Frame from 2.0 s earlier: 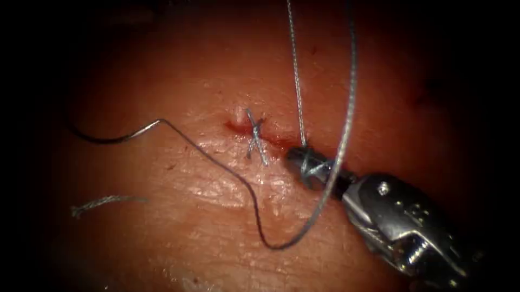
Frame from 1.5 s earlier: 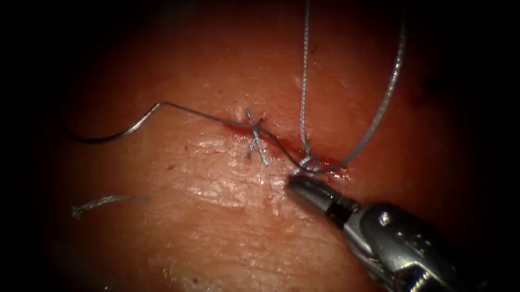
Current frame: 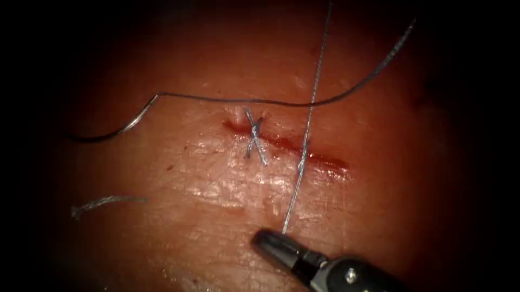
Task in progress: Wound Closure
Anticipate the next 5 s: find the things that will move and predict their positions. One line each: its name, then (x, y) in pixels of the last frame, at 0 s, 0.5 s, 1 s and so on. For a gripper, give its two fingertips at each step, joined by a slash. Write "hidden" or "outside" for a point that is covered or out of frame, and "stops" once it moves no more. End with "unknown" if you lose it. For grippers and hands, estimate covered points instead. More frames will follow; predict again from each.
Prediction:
curved suture needle: (114, 130) (112, 132) (111, 132) (112, 132) (113, 131) hidden hidden hidden (106, 157) hidden hidden
blue-grey suture thread: (305, 107) (304, 111) (302, 113) (298, 120) (292, 131) (282, 150) (271, 170) (268, 182) (275, 187) (252, 193) (253, 203)
left gripper: outside outside outside outside outside outside outside (311, 159)/(309, 178) (279, 179)/(277, 195) (247, 147)/(245, 159) (251, 141)/(250, 153)
right gripper: (257, 233)/(253, 239) (249, 239)/(245, 246) (244, 244)/(240, 250) (229, 258)/(229, 264) (254, 278)/(253, 283) (265, 227)/(264, 232) (270, 157)/(268, 163) (259, 92)/(257, 101) (254, 60)/(253, 68) (269, 101)/(268, 109) (272, 170)/(284, 196)

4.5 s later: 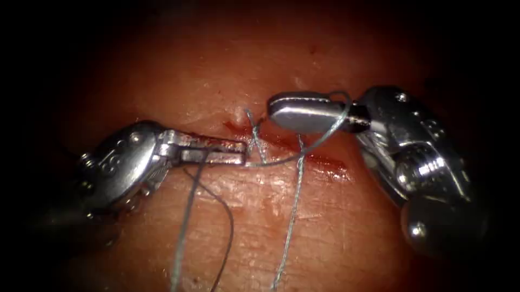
curved suture needle: hidden hidden hidden hidden (102, 162) (101, 162) (100, 162) (101, 159) (100, 153) (78, 149) (72, 148)
blue-grey suture thread: (252, 193) (253, 203) (253, 208) (251, 213) (248, 216) (246, 215) (244, 215) (245, 213) (250, 206) (262, 211) (261, 208)
left gripper: (247, 147)/(245, 159) (251, 141)/(250, 153) (253, 142)/(252, 153) (255, 144)/(254, 156) (257, 149)/(257, 161) (255, 150)/(254, 162) (253, 152)/(252, 165) (255, 165)/(253, 177) (263, 188)/(262, 200) outside outside
right gripper: (269, 101)/(268, 109) (272, 170)/(284, 196) (263, 207)/(295, 251) (253, 234)/(302, 289) (254, 248)/(298, 289) (260, 249)/(280, 271) (264, 256)/(269, 263) (263, 243)/(267, 250) (282, 194)/(286, 203) (295, 143)/(298, 151) (305, 99)/(307, 107)

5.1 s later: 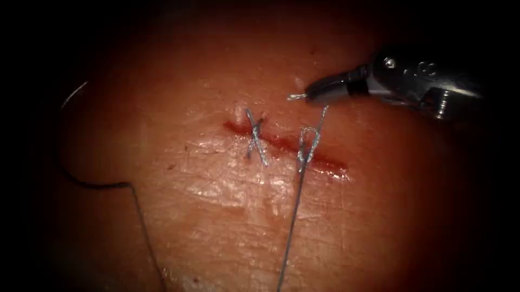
curved suture needle: (72, 148) (71, 153) (71, 155) (71, 157) (71, 157) (72, 155) (87, 162) (105, 171) (113, 175) (109, 173) (113, 175)
blue-grey suture thread: (260, 207) (258, 207) (255, 207) (253, 205) (253, 198) (259, 194) (260, 183) (260, 170) (261, 161) (265, 159) (276, 163)
left gripper: outside outside outside outside outside outside outside outside (332, 22)/(332, 37) (305, 29)/(304, 40) (291, 67)/(289, 79)
right gripper: (306, 91)/(309, 98) (306, 90)/(308, 98) (303, 88)/(305, 96) (304, 83)/(306, 90) (306, 67)/(307, 74) (375, 39)/(371, 67) (329, 56)/(320, 98) (251, 85)/(237, 139) (198, 101)/(181, 161) (195, 95)/(181, 155) (240, 92)/(233, 148)

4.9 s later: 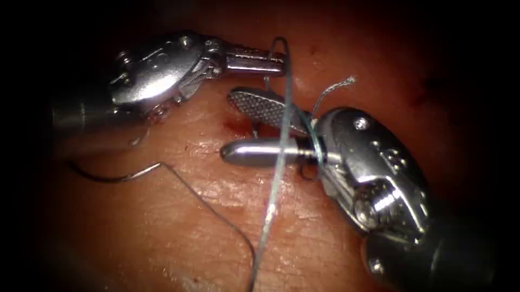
blue-grey suture thread: (268, 162) (309, 166) (308, 178) (307, 191) (303, 193) (298, 193) (296, 191) (290, 194) (288, 172) (288, 144) (289, 120)
left gripper: (288, 58)/(287, 70) (302, 104)/(300, 117) (311, 126)/(309, 139) (321, 149)/(319, 161) (322, 157)/(320, 169) (322, 162)/(319, 173) (320, 163)/(318, 174) (305, 153)/(304, 165) outside outside outside
right gripper: (229, 94)/(222, 152) (286, 86)/(277, 132) (307, 94)/(296, 126) (329, 102)/(315, 119) (313, 96)/(296, 110) (289, 86)/(267, 100) (275, 92)/(271, 97) (272, 106)/(269, 113) (278, 132)/(275, 139) (287, 160)/(283, 168) (293, 185)/(290, 192)

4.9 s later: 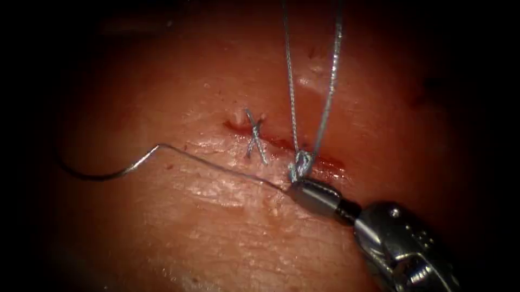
blue-grey suture thread: (288, 122) (293, 111) (295, 110) (296, 113) (296, 114) (298, 117) (304, 122) (309, 127) (313, 133) (316, 138) (317, 141)
right gripper: (293, 183)/(290, 191) (291, 190)/(288, 197) (283, 199)/(280, 206) (277, 205)/(275, 212) (275, 209)/(272, 216) (287, 200)/(280, 213) (318, 172)/(304, 202) (350, 143)/(328, 190) (326, 122)/(301, 168) (289, 102)/(261, 144) (266, 94)/(240, 134)

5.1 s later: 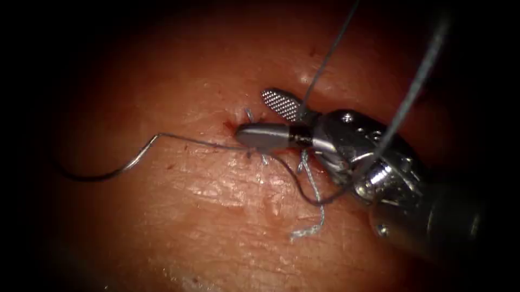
blue-grey suture thread: (317, 142) (318, 142) (320, 142) (319, 141) (313, 139) (307, 137) (296, 149) (277, 177) (275, 188) (275, 188) (271, 193)
left gripper: outside outside outside outside outside outside outside (217, 71)/(174, 197) (262, 143)/(206, 274) (336, 135)/(336, 207) (318, 211)/(328, 274)
right gripper: (262, 93)/(236, 133) (261, 92)/(234, 131) (250, 101)/(238, 120) (268, 107)/(264, 119) (331, 110)/(325, 134) (393, 113)/(385, 149) (419, 122)/(399, 164) (401, 131)/(379, 180) (379, 144)/(356, 195) (383, 141)/(362, 193) (408, 138)/(386, 189)

